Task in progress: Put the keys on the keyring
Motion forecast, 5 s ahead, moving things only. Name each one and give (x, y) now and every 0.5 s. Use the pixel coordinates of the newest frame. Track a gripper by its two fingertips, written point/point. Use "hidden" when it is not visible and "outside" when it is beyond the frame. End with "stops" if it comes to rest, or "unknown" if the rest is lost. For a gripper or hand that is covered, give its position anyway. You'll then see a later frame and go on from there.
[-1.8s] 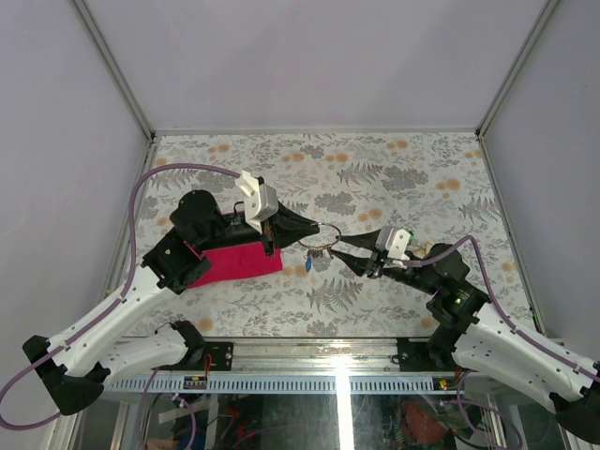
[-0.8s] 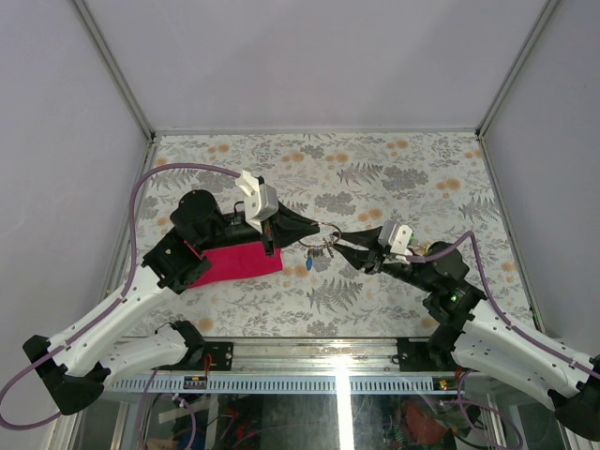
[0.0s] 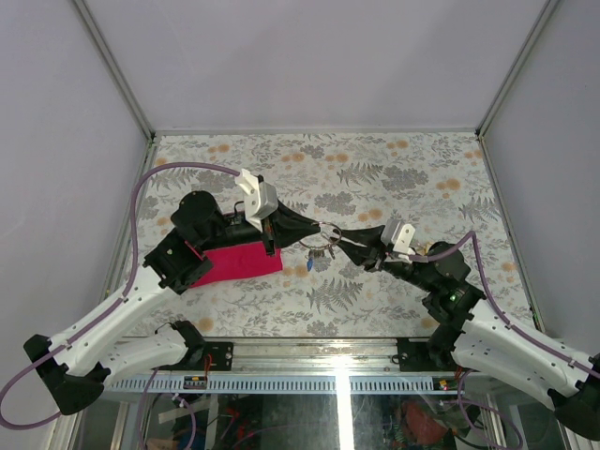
robot's right gripper: (330, 236)/(333, 230) (335, 236)/(338, 232) (340, 245)/(345, 235) (332, 246)/(337, 236) (330, 241)/(335, 231) (330, 238)/(335, 229) (330, 237)/(336, 227) (328, 234)/(334, 222) (330, 232)/(336, 222) (332, 233)/(340, 220) (332, 237)/(339, 225)

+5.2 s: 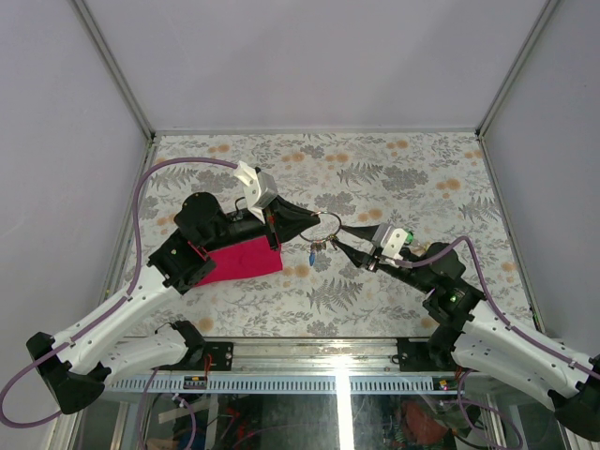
large metal keyring: (320, 229) (320, 229) (320, 229) (320, 229) (321, 229) (321, 229) (322, 229) (323, 230) (329, 234) (354, 246) (350, 249)
key with blue tag: (312, 257) (312, 257) (312, 257) (312, 257) (312, 257) (313, 257) (314, 256) (315, 256) (320, 255) (337, 241) (328, 237)
robot's left gripper: (320, 216)/(321, 217) (320, 216)/(321, 217) (320, 216)/(321, 217) (321, 216)/(321, 217) (321, 216)/(322, 217) (321, 216)/(322, 217) (322, 217)/(322, 218) (322, 217)/(322, 218) (322, 219)/(323, 220) (324, 216)/(330, 235) (314, 221)/(323, 241)
robot's right gripper: (332, 238)/(339, 226) (334, 239)/(341, 226) (334, 240)/(341, 227) (336, 239)/(341, 229) (334, 239)/(339, 229) (331, 236)/(337, 224) (329, 234)/(335, 225) (335, 231)/(335, 231) (345, 226)/(345, 226) (356, 229)/(356, 229) (358, 228)/(358, 228)

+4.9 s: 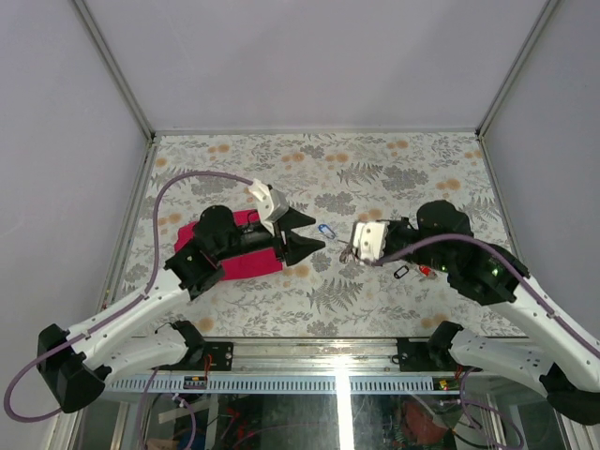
large metal keyring: (351, 247) (347, 257) (350, 262) (349, 264) (348, 266) (348, 269) (347, 272) (343, 265) (338, 245) stops
key with blue tag: (328, 233) (325, 271) (351, 276) hidden hidden hidden hidden (342, 279) (338, 271) (337, 273) (335, 267)
robot's left gripper: (318, 221)/(326, 241) (300, 213)/(315, 233) (332, 241)/(346, 270) (338, 244)/(350, 269) (344, 245)/(351, 264) (351, 258)/(354, 268) (353, 267)/(353, 267) (347, 261)/(347, 262) (341, 240)/(342, 241) stops
robot's right gripper: (359, 228)/(359, 228) (353, 257)/(353, 257) (354, 264)/(354, 264) (353, 269)/(353, 269) (351, 273)/(351, 273) (352, 275)/(352, 275) (353, 278)/(354, 278) (353, 258)/(360, 249) (354, 257)/(361, 245) (343, 253)/(349, 241) (343, 245)/(343, 245)

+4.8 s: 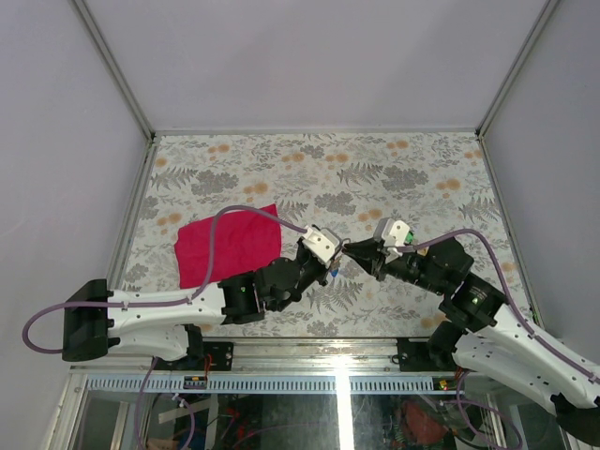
key with blue tag: (335, 271) (336, 260) (345, 262) (352, 273) (347, 272) (343, 270) stops
robot's left gripper: (341, 244)/(342, 245) (333, 240)/(344, 250) (327, 235)/(341, 252) (333, 237)/(344, 252) (341, 238)/(348, 250) (345, 239)/(351, 247) (347, 240)/(352, 248) (350, 244)/(352, 246) (347, 239)/(348, 241) stops
robot's right gripper: (342, 248)/(343, 245) (345, 234)/(345, 234) (347, 234)/(347, 234) (348, 239)/(348, 239) (348, 241)/(348, 241) (347, 242)/(347, 242) (346, 242)/(346, 242) (346, 241)/(346, 241) (353, 239)/(363, 231) (350, 237)/(359, 229) (343, 235)/(350, 230)

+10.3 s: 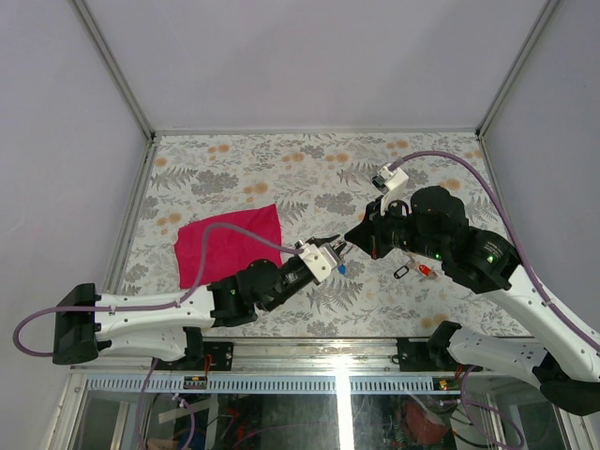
large metal keyring: (342, 247) (342, 248) (341, 248) (336, 244) (328, 237) (310, 232) (300, 247) (292, 233) (282, 231) stops
key with blue tag: (341, 268) (340, 270) (341, 268) (341, 264) (342, 258) hidden (307, 265) hidden (279, 256) (282, 253) (280, 248)
robot's left gripper: (342, 237)/(347, 243) (341, 236)/(346, 243) (341, 236)/(346, 242) (343, 239)/(344, 240) (340, 227)/(341, 228) (312, 214)/(313, 214) (303, 230)/(304, 230) (297, 225)/(298, 225) (284, 220)/(285, 220) stops
robot's right gripper: (346, 234)/(346, 234) (345, 235)/(345, 235) (345, 235)/(345, 235) (344, 235)/(345, 234) (355, 225)/(367, 217) (359, 219)/(373, 215) (401, 235)/(416, 241) (428, 237)/(441, 246) (429, 239)/(438, 249) (430, 239)/(434, 244) (430, 241)/(430, 241)

